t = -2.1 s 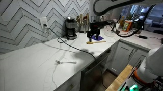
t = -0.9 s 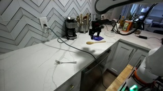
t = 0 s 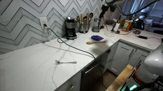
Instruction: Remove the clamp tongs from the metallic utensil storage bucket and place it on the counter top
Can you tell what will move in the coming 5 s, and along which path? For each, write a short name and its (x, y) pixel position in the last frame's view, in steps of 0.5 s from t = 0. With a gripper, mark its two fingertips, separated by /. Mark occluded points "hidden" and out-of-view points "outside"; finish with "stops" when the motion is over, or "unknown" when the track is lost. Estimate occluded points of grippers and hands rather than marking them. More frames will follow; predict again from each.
gripper: (102, 18)/(99, 21) (100, 15)/(98, 18) (100, 15)/(98, 17) (96, 15)/(94, 17) (91, 16)/(89, 18) (87, 18)/(86, 20) (85, 20)/(84, 22) (85, 21)/(83, 23) (84, 21)/(83, 22) (83, 20)/(83, 21) (83, 18)/(83, 18)

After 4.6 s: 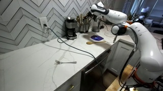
metal clamp tongs: (84, 25) (84, 22) (85, 20) (85, 17) (86, 15) (89, 20) (92, 24) (92, 28) (89, 30) (92, 29) (98, 28)
gripper: (83, 20)/(83, 20) (84, 17)/(83, 17) (85, 13)/(85, 13) (86, 11)/(86, 11) (86, 9)/(86, 9) (89, 12)/(89, 13) (93, 16)/(92, 16) (92, 21)/(92, 21) (91, 23)/(91, 23) (94, 22)/(94, 22) (102, 20)/(102, 20)

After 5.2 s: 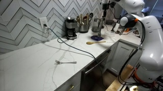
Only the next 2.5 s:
metal clamp tongs: (101, 28) (102, 31) (96, 33) (90, 36) stops
gripper: (104, 21)/(104, 21) (104, 24)/(104, 25) (103, 27)/(102, 27) (100, 28)/(99, 29) (97, 28)/(96, 28) (93, 22)/(90, 24)

